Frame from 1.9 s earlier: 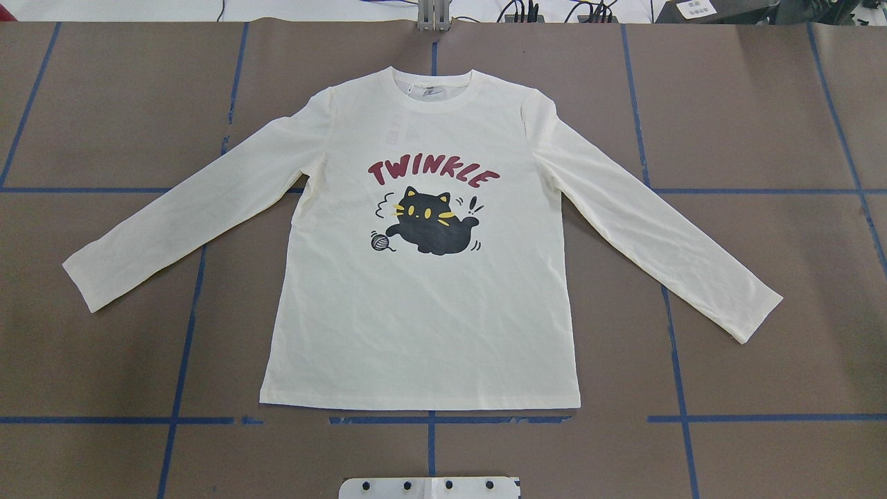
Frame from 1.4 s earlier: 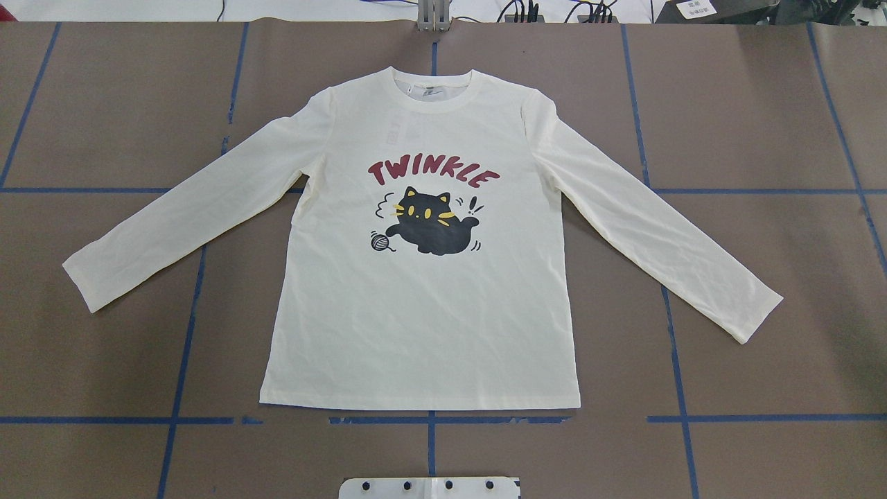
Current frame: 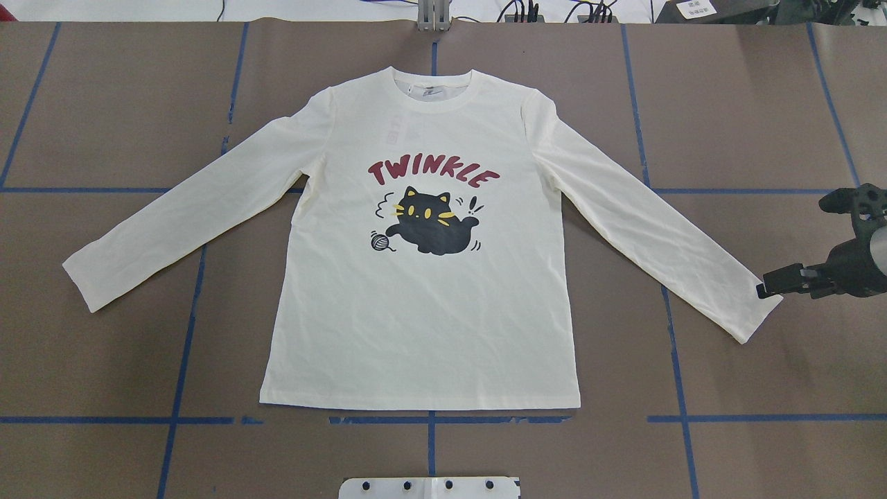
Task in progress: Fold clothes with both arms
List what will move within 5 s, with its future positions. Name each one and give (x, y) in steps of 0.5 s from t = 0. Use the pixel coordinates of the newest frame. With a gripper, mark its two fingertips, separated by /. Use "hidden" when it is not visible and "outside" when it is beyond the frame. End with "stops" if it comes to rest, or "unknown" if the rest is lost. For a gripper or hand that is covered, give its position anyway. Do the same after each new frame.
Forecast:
robot's right gripper: (759, 293)/(808, 293) (741, 309)/(791, 308) (738, 317)/(788, 316) (739, 319)/(787, 319) (745, 321)/(775, 321) (751, 321)/(761, 321) (749, 310)/(750, 310) (695, 253)/(696, 253) (597, 154)/(598, 154) (480, 70)/(481, 70) (372, 98)/(373, 99)

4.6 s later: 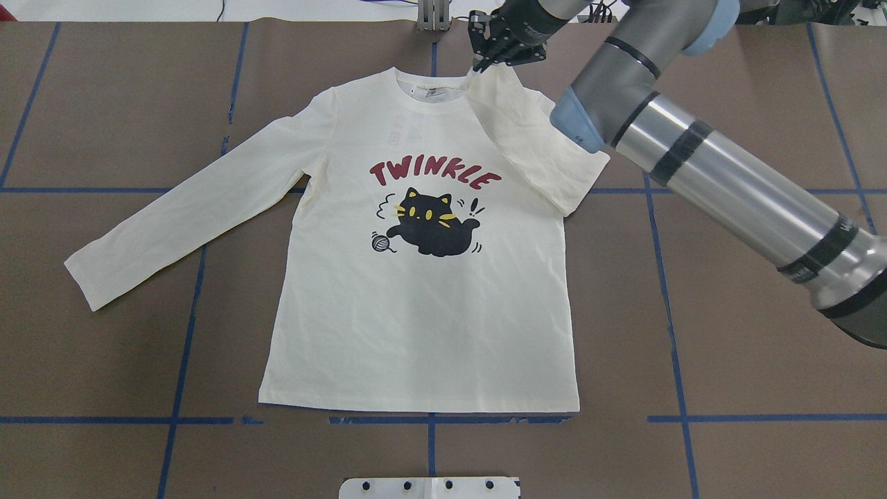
robot's left gripper: outside outside outside outside outside outside (9, 198)/(62, 191) (39, 253)/(91, 239) (47, 277)/(99, 263) (55, 289)/(106, 274) (59, 289)/(105, 276)
robot's right gripper: (459, 64)/(460, 65) (365, 108)/(366, 108) (333, 129)/(334, 129) (292, 152)/(315, 153) (281, 151)/(333, 157) (354, 131)/(407, 141) (487, 138)/(540, 140) (615, 155)/(666, 151) (661, 170)/(711, 164) (670, 173)/(719, 166) (669, 171)/(719, 165)

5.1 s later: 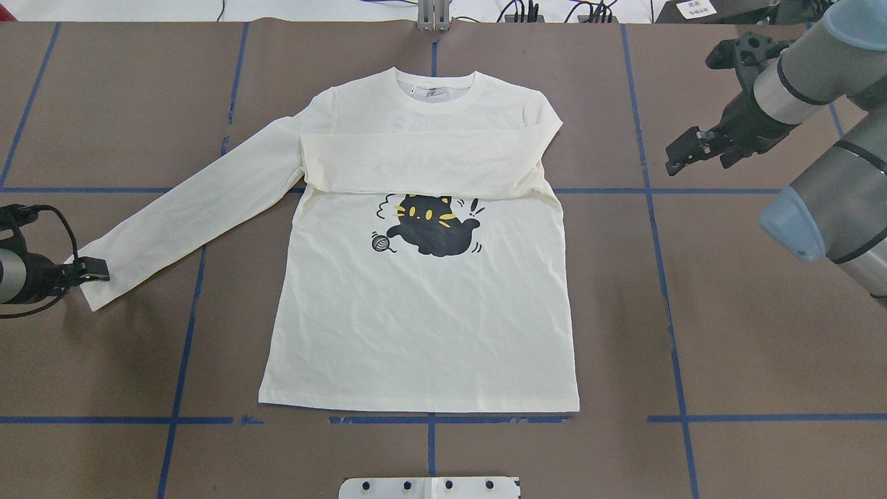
white long-sleeve cat shirt: (406, 243) (406, 243) (406, 243) (406, 243) (411, 241) (416, 241) (420, 242) (423, 244) stops
robot's left gripper: (60, 289)/(105, 275) (72, 286)/(102, 277) (84, 283)/(95, 279) (100, 274)/(101, 273) (160, 218)/(162, 218) (247, 132)/(249, 131) (373, 60)/(375, 60) (450, 72)/(451, 72) (497, 91)/(499, 90) (515, 125)/(521, 122) (501, 138)/(544, 120)
robot's right gripper: (669, 171)/(719, 164) (669, 171)/(719, 164) (670, 171)/(719, 164) (678, 179)/(728, 172) (716, 200)/(767, 195) (750, 208)/(803, 205) (762, 208)/(816, 206) (762, 207)/(816, 205) (763, 207)/(816, 205) (762, 206)/(816, 205) (756, 203)/(810, 201)

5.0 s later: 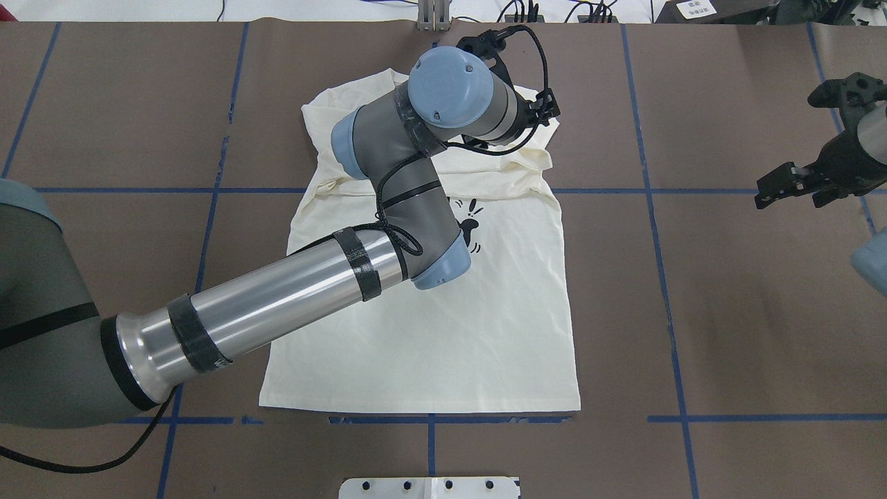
robot's left gripper: (501, 138)/(544, 120) (483, 143)/(531, 125) (475, 142)/(521, 124) (435, 115)/(482, 99) (309, 93)/(361, 86) (222, 71)/(279, 70) (213, 68)/(269, 68) (213, 68)/(270, 68) (215, 70)/(271, 69) (219, 69)/(275, 68) (223, 68)/(279, 67)
robot's right gripper: (756, 203)/(810, 201) (747, 195)/(801, 193) (735, 187)/(789, 185) (659, 170)/(711, 163) (572, 149)/(623, 138) (519, 137)/(567, 124) (498, 151)/(542, 136) (495, 152)/(539, 136) (502, 149)/(546, 132) (510, 148)/(553, 130) (546, 127)/(589, 107)

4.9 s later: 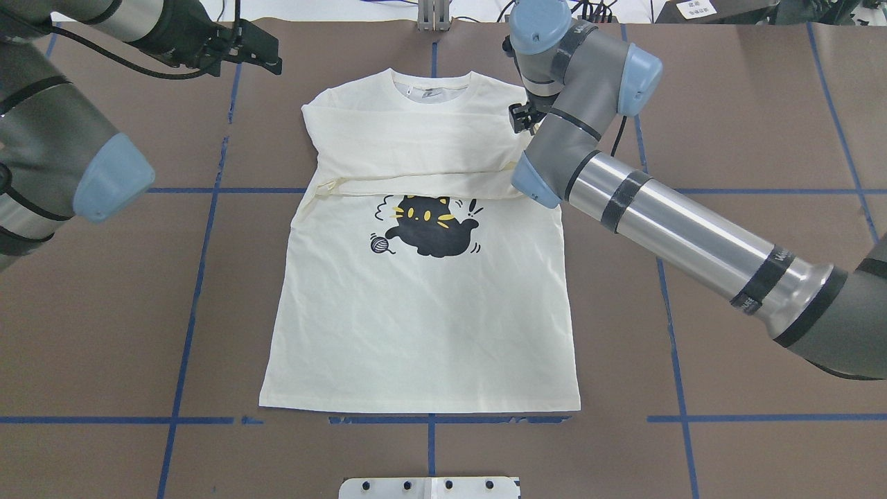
robot's left gripper: (222, 68)/(278, 68) (223, 68)/(280, 67) (191, 108)/(246, 106) (139, 166)/(194, 163) (153, 210)/(209, 205) (160, 213)/(217, 208) (165, 214)/(221, 209) (165, 214)/(221, 209) (163, 211)/(220, 206) (164, 210)/(221, 204) (173, 216)/(229, 210)
robot's right gripper: (533, 132)/(576, 113) (555, 117)/(599, 97) (558, 151)/(605, 139) (589, 244)/(642, 243) (545, 360)/(601, 369) (539, 397)/(593, 409) (555, 401)/(609, 412) (555, 403)/(600, 412) (562, 406)/(591, 412) (569, 406)/(582, 409) (572, 407)/(573, 407)

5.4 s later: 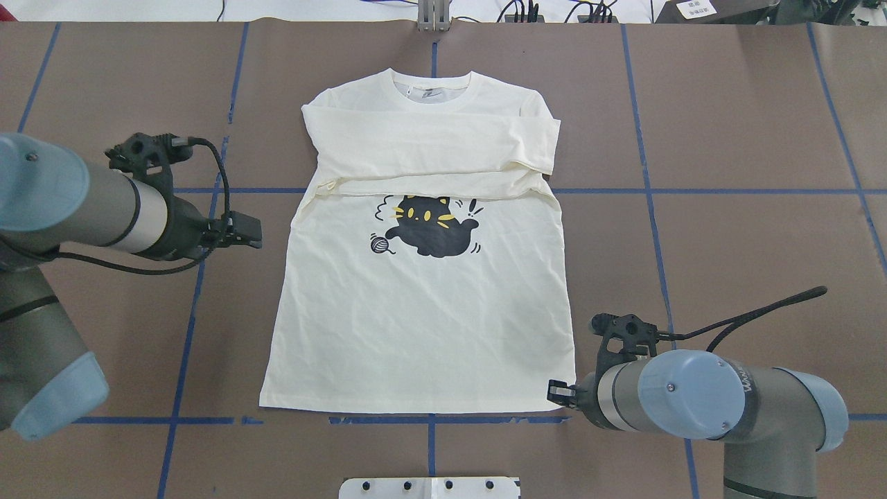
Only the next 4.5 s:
white long-sleeve cat shirt: (427, 247) (427, 247) (427, 247) (427, 247) (427, 247) (427, 247) (427, 247) (427, 247) (428, 262) (428, 274)
robot's left gripper: (215, 268)/(270, 256) (256, 355)/(309, 337) (257, 384)/(308, 367) (250, 395)/(296, 379) (251, 396)/(291, 383) (263, 393)/(283, 387) (269, 393)/(279, 390) (274, 394)/(276, 394) (272, 400)/(274, 400) (272, 450)/(274, 449)
robot's right gripper: (568, 398)/(570, 399) (564, 390)/(566, 390) (563, 384)/(564, 384) (562, 381)/(563, 381) (562, 380)/(563, 380) (562, 380)/(564, 380) (562, 380)/(564, 380) (563, 380)/(564, 381) (570, 392)/(571, 392) (602, 453)/(604, 453)

